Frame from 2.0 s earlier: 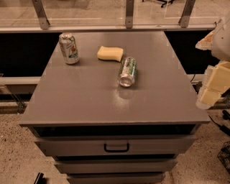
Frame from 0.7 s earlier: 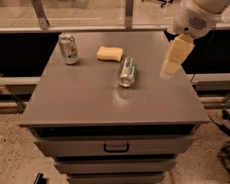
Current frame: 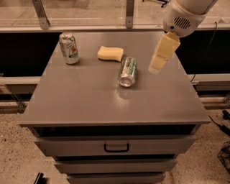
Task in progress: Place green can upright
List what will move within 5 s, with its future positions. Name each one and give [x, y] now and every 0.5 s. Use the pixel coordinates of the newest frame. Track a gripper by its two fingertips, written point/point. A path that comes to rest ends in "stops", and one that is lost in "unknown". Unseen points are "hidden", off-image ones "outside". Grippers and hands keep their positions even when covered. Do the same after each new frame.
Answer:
robot gripper: [153, 71]/[167, 29] [138, 67]/[161, 30] [124, 64]/[158, 33] [123, 62]/[164, 35] [119, 62]/[162, 37] [115, 62]/[160, 42] [112, 61]/[160, 49] [114, 63]/[161, 55] [113, 64]/[160, 60] [113, 65]/[159, 65] [112, 68]/[157, 68]

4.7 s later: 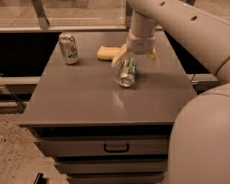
robot gripper: [113, 66]/[159, 66] [111, 69]/[156, 68] [110, 71]/[155, 69] [109, 71]/[154, 69] [109, 71]/[154, 70] [109, 71]/[154, 70] [109, 71]/[154, 70] [111, 72]/[150, 70] [118, 75]/[141, 73] [119, 77]/[140, 72] [119, 78]/[139, 71]

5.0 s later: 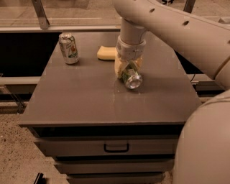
green can: [130, 74] [130, 74] [133, 71] [136, 66] [139, 61] [143, 60] [146, 58] [147, 56] [145, 56] stops
robot gripper: [119, 78]/[139, 71] [119, 78]/[139, 71] [121, 74]/[141, 67] [124, 69]/[144, 61] [126, 64]/[147, 55] [129, 62]/[148, 53] [132, 59]/[146, 50] [134, 57]/[144, 47] [132, 57]/[142, 47] [132, 59]/[139, 48] [133, 59]/[137, 47]

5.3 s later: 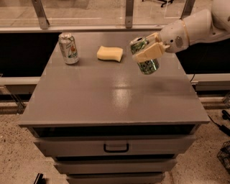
green can: [144, 55] [143, 55] [142, 54] [141, 52] [141, 48] [141, 49] [142, 50] [144, 52] [146, 54] [148, 56] [152, 59]
robot gripper: [134, 59]/[137, 46] [133, 59]/[136, 46] [133, 57]/[136, 44] [133, 53]/[135, 41] [133, 50]/[135, 37] [132, 50]/[135, 38] [133, 52]/[135, 40] [135, 54]/[137, 41] [138, 56]/[139, 43] [140, 58]/[141, 44] [145, 62]/[145, 48]

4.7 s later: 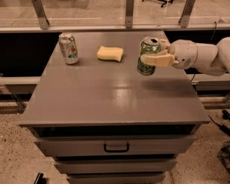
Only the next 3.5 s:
green can: [149, 56] [154, 61] [157, 65] [158, 68] [158, 71] stops
robot gripper: [141, 58]/[142, 45] [146, 64]/[147, 50] [150, 69]/[149, 55] [151, 72]/[150, 57] [155, 79]/[151, 57] [161, 85]/[153, 53] [169, 86]/[159, 47] [171, 82]/[162, 44]

